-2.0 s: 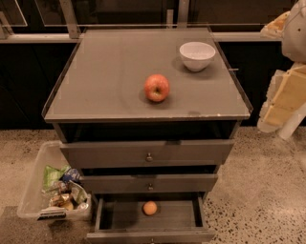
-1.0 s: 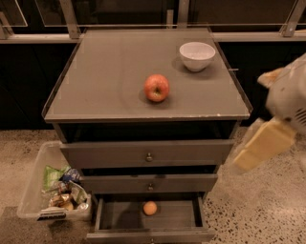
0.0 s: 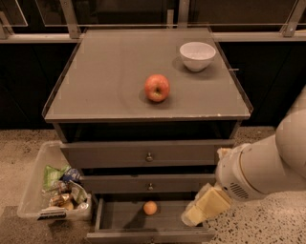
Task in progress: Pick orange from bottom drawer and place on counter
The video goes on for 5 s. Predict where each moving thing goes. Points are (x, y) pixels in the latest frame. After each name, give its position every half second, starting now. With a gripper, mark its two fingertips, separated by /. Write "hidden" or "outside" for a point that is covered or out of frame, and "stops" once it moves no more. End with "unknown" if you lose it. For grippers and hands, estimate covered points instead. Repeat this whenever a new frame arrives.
robot gripper: (185, 221)/(219, 152) (180, 232)/(221, 170) (175, 241)/(216, 188) (172, 242)/(213, 196) (172, 240)/(212, 201) (173, 238)/(211, 206) (171, 241)/(206, 214) (171, 242)/(205, 216) (170, 242)/(201, 212) (166, 242)/(195, 210) (163, 242)/(192, 214)

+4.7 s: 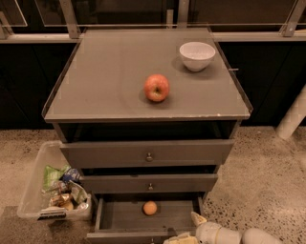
robot gripper: (164, 242)/(192, 213) (162, 242)/(192, 215) (158, 242)/(188, 214) (154, 242)/(185, 212) (154, 241)/(184, 209) (155, 238)/(184, 207) (154, 236)/(183, 208) (151, 235)/(179, 206) (148, 234)/(175, 204) (146, 232)/(173, 201) (145, 227)/(172, 198)

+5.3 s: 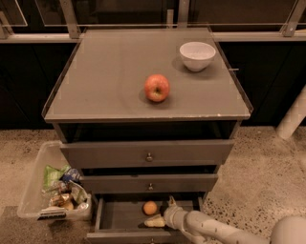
orange: (150, 208) (150, 208) (150, 207) (151, 206) (151, 205) (152, 205) (152, 205) (161, 206) (174, 210) (185, 213) (194, 216)
robot gripper: (145, 223)/(171, 196) (142, 222)/(167, 196) (141, 219)/(164, 196) (141, 213)/(159, 196) (141, 208)/(155, 196) (142, 207)/(156, 196) (143, 206)/(156, 196) (152, 208)/(164, 196) (165, 211)/(179, 200) (176, 214)/(190, 203) (183, 216)/(197, 206)

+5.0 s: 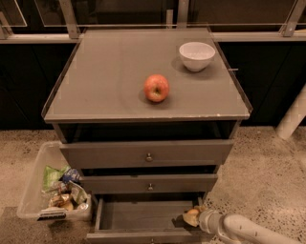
orange: (194, 216) (194, 214) (196, 210) (199, 205) (198, 200) (196, 186) (195, 173) (198, 168) (199, 165) (206, 145) (209, 119)
robot gripper: (183, 216)/(197, 206) (183, 214)/(197, 204) (185, 211)/(198, 199) (187, 206)/(200, 193) (185, 202)/(198, 187) (183, 190)/(195, 173) (181, 178)/(194, 159) (183, 173)/(196, 153) (185, 170)/(197, 151) (190, 151)/(203, 129) (193, 126)/(205, 101)

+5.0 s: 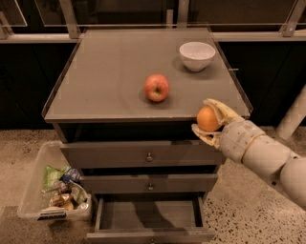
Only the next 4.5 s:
orange: (209, 119) (212, 113) (213, 100) (211, 85) (209, 71) (205, 78) (202, 82) (202, 82) (197, 78) (192, 73)
robot gripper: (193, 126)/(205, 101) (195, 121)/(207, 96) (197, 109)/(207, 82) (195, 96)/(204, 68) (194, 82)/(202, 54) (191, 88)/(198, 62) (188, 92)/(195, 67) (188, 93)/(194, 68) (188, 99)/(201, 57) (188, 105)/(209, 46)

